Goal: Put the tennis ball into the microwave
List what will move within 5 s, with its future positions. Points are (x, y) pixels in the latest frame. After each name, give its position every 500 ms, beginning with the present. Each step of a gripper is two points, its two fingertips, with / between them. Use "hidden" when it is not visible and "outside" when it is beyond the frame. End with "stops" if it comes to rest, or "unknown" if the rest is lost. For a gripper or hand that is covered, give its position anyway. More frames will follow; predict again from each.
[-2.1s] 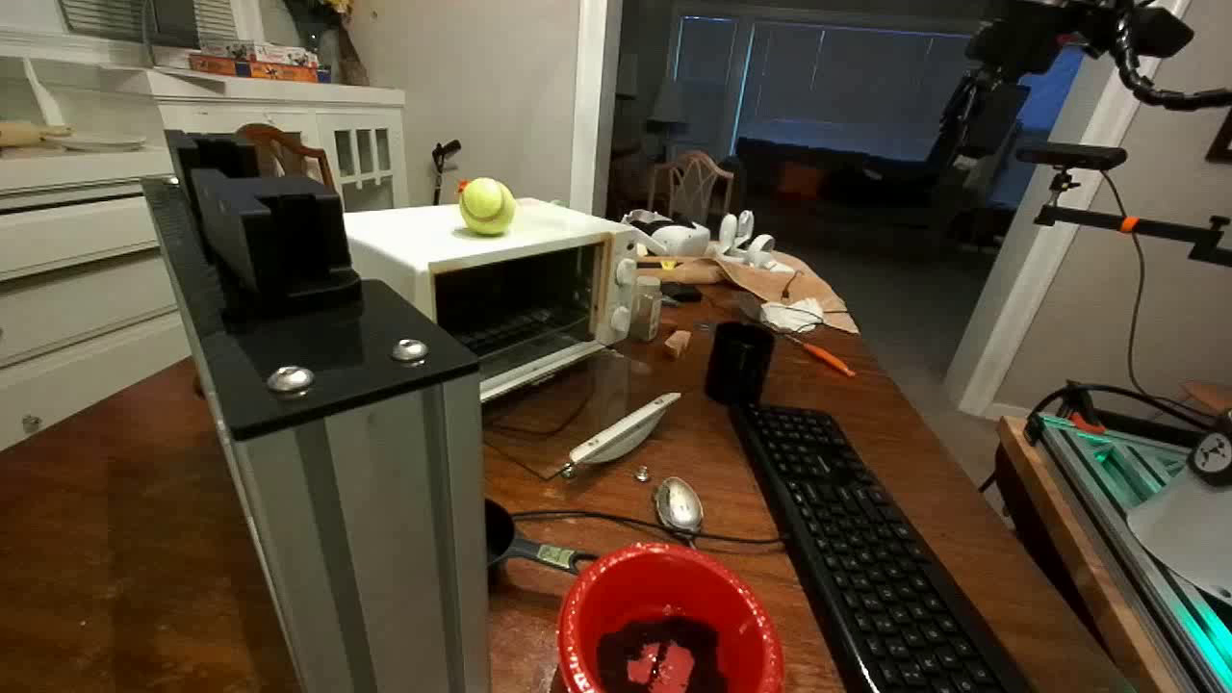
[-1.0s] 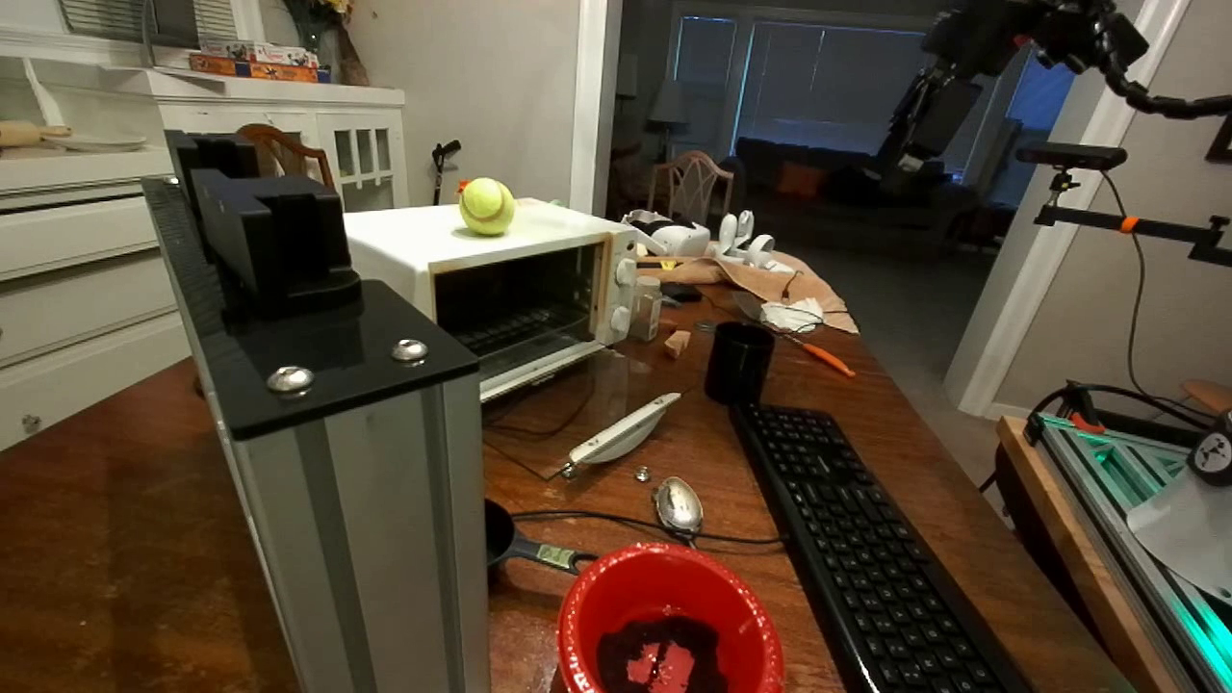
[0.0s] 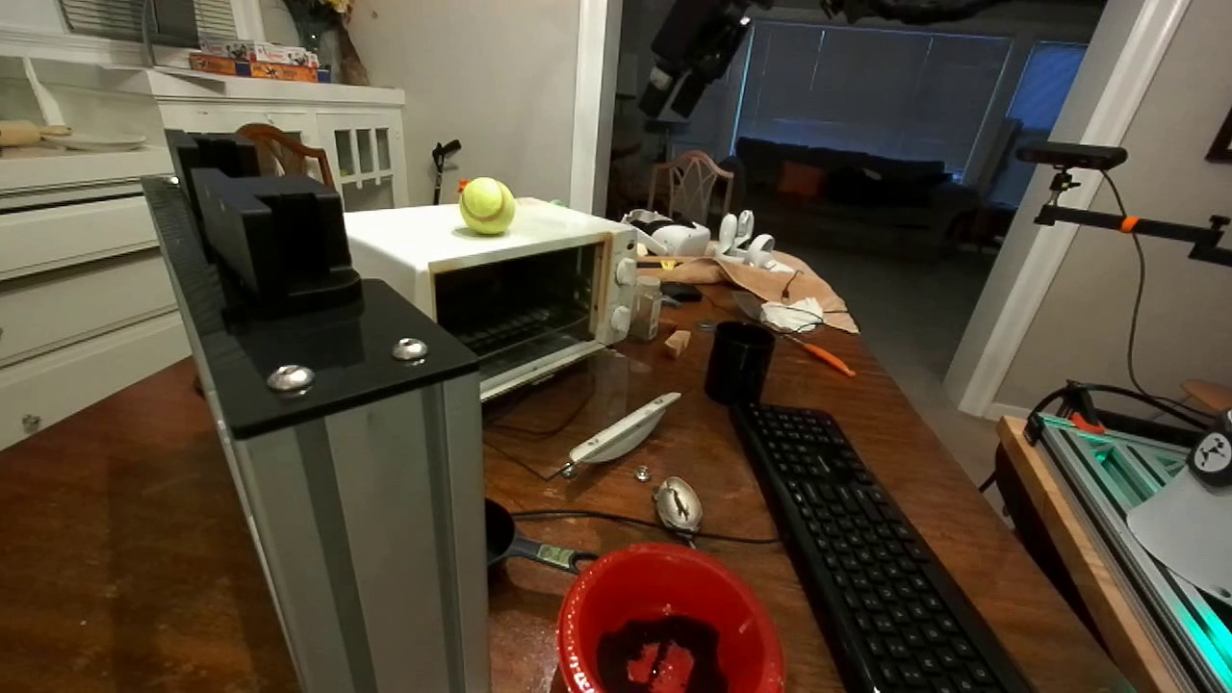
gripper: (676, 113)/(648, 115) (628, 119)/(593, 120) (625, 133)/(590, 135) (591, 176)/(551, 181) (560, 183)/(517, 188) (536, 194)/(488, 199) (519, 202)/(466, 208) (511, 194)/(457, 202) (517, 195)/(462, 203) (518, 199)/(463, 209) (510, 209)/(469, 217)

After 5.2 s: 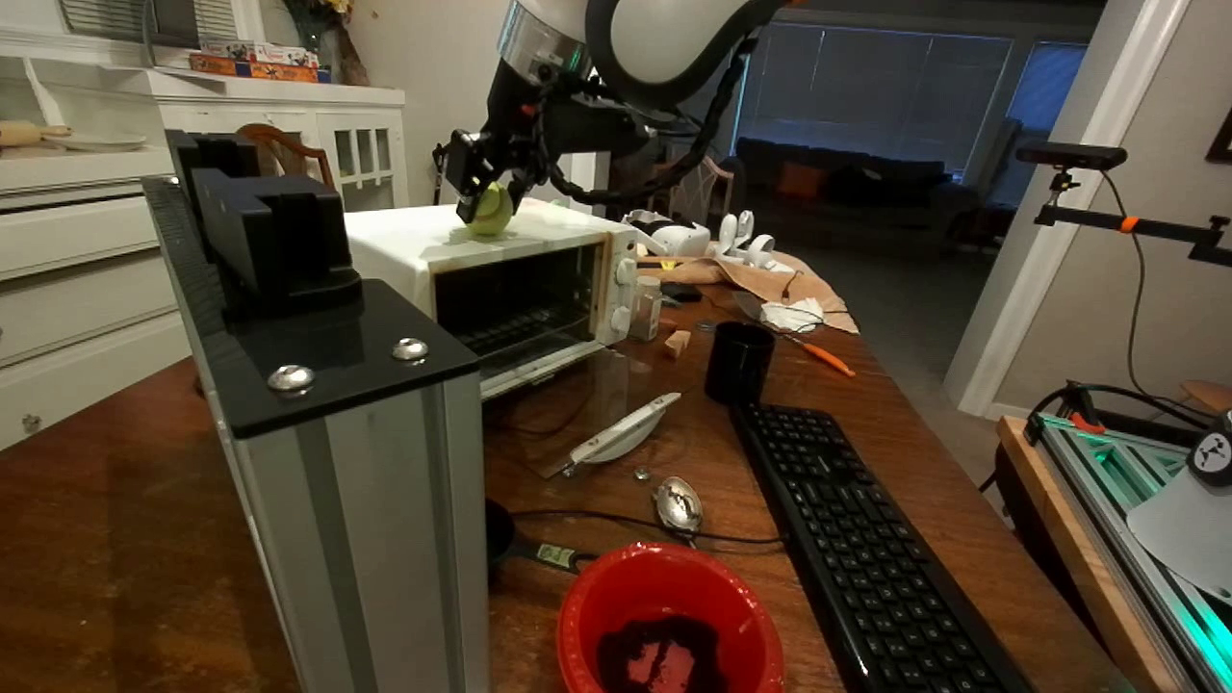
yellow-green tennis ball: (487, 208) (549, 200) (610, 193) (629, 234) (626, 233) (620, 255) (611, 274) (577, 291) (554, 290) (543, 289) (535, 292)
gripper: (506, 210)/(467, 217) (538, 192)/(500, 198) (626, 199)/(592, 201) (644, 245)/(613, 244) (641, 245)/(610, 244) (633, 264)/(606, 266) (623, 284)/(595, 286) (589, 305)/(558, 309) (565, 294)/(534, 299) (555, 295)/(523, 302) (549, 294)/(517, 301)

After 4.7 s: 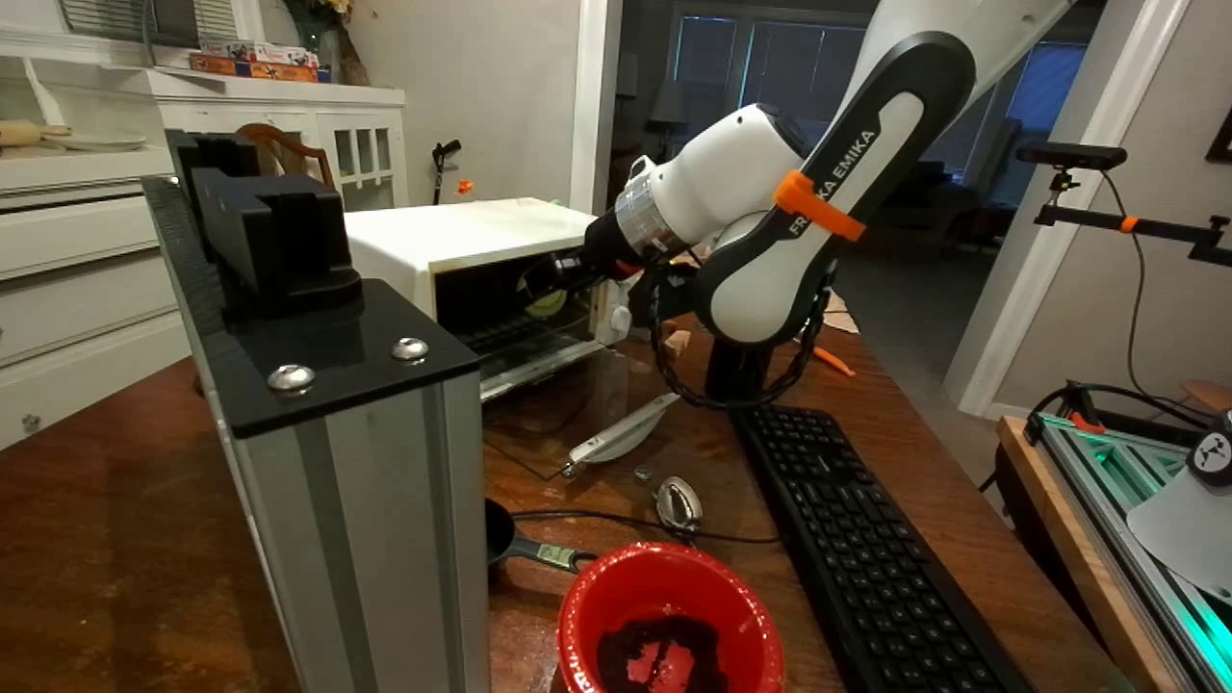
yellow-green tennis ball: (541, 291) (532, 292) (520, 296) stops
gripper: (554, 295)/(522, 302) (544, 294)/(512, 301) (531, 300)/(499, 308) (521, 300)/(488, 307) (522, 297)/(479, 307) (523, 293)/(476, 303) (546, 292)/(501, 305) (558, 298)/(511, 312) (577, 306)/(530, 320) (602, 282)/(555, 295) (624, 231)/(578, 245)

